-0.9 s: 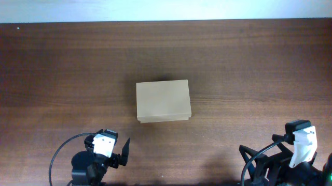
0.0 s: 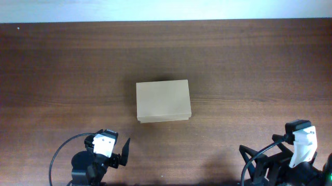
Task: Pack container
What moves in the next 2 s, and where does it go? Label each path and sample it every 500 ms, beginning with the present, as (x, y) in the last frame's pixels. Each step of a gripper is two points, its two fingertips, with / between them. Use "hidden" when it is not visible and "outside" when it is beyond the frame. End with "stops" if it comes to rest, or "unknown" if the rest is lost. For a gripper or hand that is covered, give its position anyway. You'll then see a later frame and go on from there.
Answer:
robot's right gripper: (241, 147)/(271, 136) (231, 136)/(260, 128) (216, 141)/(239, 134) (212, 143)/(235, 137) (212, 143)/(235, 137)

